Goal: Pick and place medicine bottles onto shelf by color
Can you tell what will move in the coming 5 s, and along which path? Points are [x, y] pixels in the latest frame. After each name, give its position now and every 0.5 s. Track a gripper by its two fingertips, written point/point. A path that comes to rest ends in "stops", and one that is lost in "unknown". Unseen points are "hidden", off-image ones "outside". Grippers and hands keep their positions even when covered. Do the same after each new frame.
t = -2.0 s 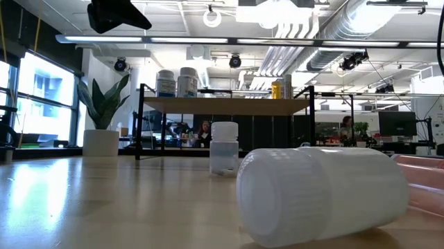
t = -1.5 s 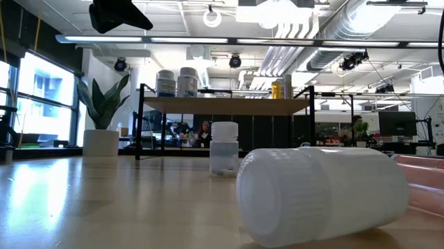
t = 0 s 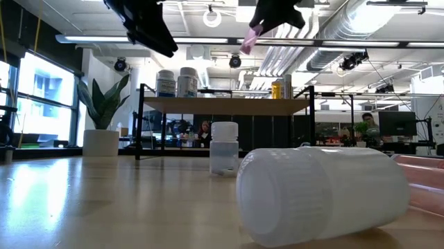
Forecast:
small pink bottle: [250, 39] [254, 47] [258, 54] [259, 72] [261, 90] stops
robot's left gripper: [172, 56]/[176, 52] [171, 63]/[177, 60] [169, 65]/[176, 63] [168, 65]/[176, 63] [168, 65]/[176, 63] [168, 65]/[176, 63] [168, 65]/[176, 63] [168, 65]/[176, 63] [163, 70]/[168, 66] [121, 73]/[121, 66] [42, 62]/[25, 39]
robot's right gripper: [252, 29]/[256, 34] [257, 37]/[262, 40] [257, 50]/[261, 52] [260, 75]/[263, 77] [258, 85]/[262, 87] [259, 87]/[262, 88] [259, 87]/[264, 89] [258, 87]/[264, 89] [258, 80]/[264, 83] [255, 63]/[261, 67] [249, 57]/[257, 62]

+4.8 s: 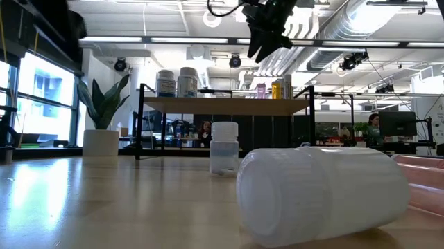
small white bottle: hidden hidden hidden hidden hidden hidden [151, 77] [181, 55] [196, 41] [197, 36] [198, 30]
robot's left gripper: [79, 63]/[71, 45] outside outside outside outside [64, 136]/[38, 130] [164, 90]/[157, 83] [190, 62]/[189, 56] [202, 46]/[204, 40] [205, 34]/[211, 30] [202, 31]/[208, 30]
robot's right gripper: [250, 58]/[257, 63] [251, 56]/[258, 61] [253, 53]/[260, 58] [253, 51]/[260, 57] [253, 51]/[260, 57] [251, 40]/[257, 49] [250, 39]/[254, 48] [236, 37]/[240, 46] [218, 25]/[221, 32] [213, 17]/[217, 28] [204, 1]/[208, 14]

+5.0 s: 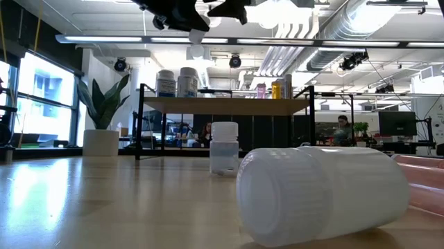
small white bottle: [198, 30] [200, 25] [202, 19] [203, 17] [208, 23] [220, 41] [233, 65] [246, 89] [248, 93] stops
robot's left gripper: [202, 31]/[208, 30] [206, 19]/[211, 19] [208, 13]/[213, 13] [208, 13]/[213, 14] [203, 17]/[211, 18] [195, 22]/[206, 23] [194, 23]/[206, 23] [194, 25]/[205, 25] [193, 30]/[204, 30] [195, 27]/[205, 28] [195, 36]/[203, 37]
robot's right gripper: [204, 1]/[208, 14] [202, 2]/[208, 14] [203, 4]/[208, 14] [204, 6]/[207, 13] [205, 9]/[209, 16] [225, 36]/[229, 41] [239, 73]/[243, 76] [242, 88]/[246, 92] [244, 90]/[248, 93] [242, 85]/[250, 90] [242, 53]/[250, 61]

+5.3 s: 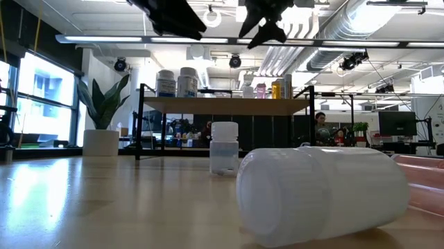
clear bottle with white cap: [224, 149] [224, 149] [224, 149] [225, 149] [226, 149] [225, 148] [225, 130] [228, 86] [230, 53] [228, 67] [225, 81]
robot's left gripper: [201, 38]/[204, 31] [203, 36]/[202, 24] [214, 68]/[211, 56] [219, 119]/[216, 118] [229, 126]/[229, 124] [227, 136]/[225, 135] [229, 134]/[228, 134] [242, 85]/[244, 81] [227, 43]/[232, 39] [213, 55]/[220, 53] [221, 78]/[227, 77]
robot's right gripper: [241, 38]/[248, 48] [235, 20]/[245, 34] [233, 12]/[243, 27] [233, 11]/[243, 26] [233, 11]/[243, 26] [233, 12]/[243, 27] [233, 12]/[243, 27] outside/[245, 14] outside/[250, 7] [247, 3]/[254, 14] [250, 8]/[257, 17]

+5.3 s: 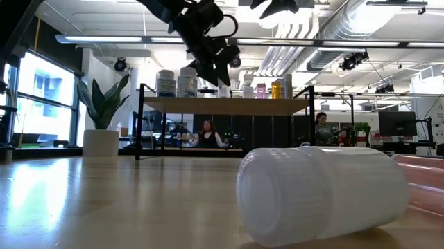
robot's left gripper: [221, 86]/[228, 84] [220, 90]/[226, 88] [219, 91]/[225, 89] [217, 89]/[227, 87] [212, 63]/[220, 60] [201, 58]/[209, 53] [191, 56]/[198, 47] [179, 71]/[185, 62] [177, 72]/[182, 64] stops
robot's right gripper: [251, 10]/[259, 19] [253, 11]/[260, 20] [253, 11]/[260, 20] [259, 3]/[267, 14] [271, 24]/[278, 33] [300, 40]/[310, 49] [347, 54]/[362, 63] [411, 84]/[434, 89] outside outside outside

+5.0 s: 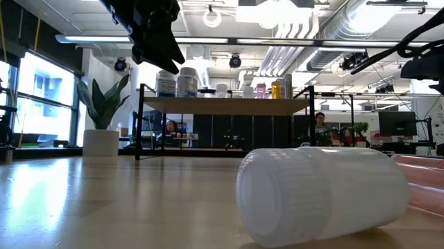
pale yellow bottle: hidden hidden [332, 53] [294, 43] [276, 45] [263, 62] [261, 79] [265, 85] [266, 86] stops
robot's left gripper: [177, 72]/[182, 64] [177, 73]/[182, 65] [177, 77]/[183, 71] [175, 80]/[182, 75] [179, 79]/[187, 73] stops
robot's right gripper: outside [440, 102]/outside [327, 39]/[336, 46] [292, 30]/[298, 36] [276, 37]/[281, 41] [262, 54]/[266, 57] [257, 73]/[261, 75] [265, 77]/[268, 79] [264, 80]/[266, 82] [261, 81]/[264, 83] [255, 68]/[259, 71]

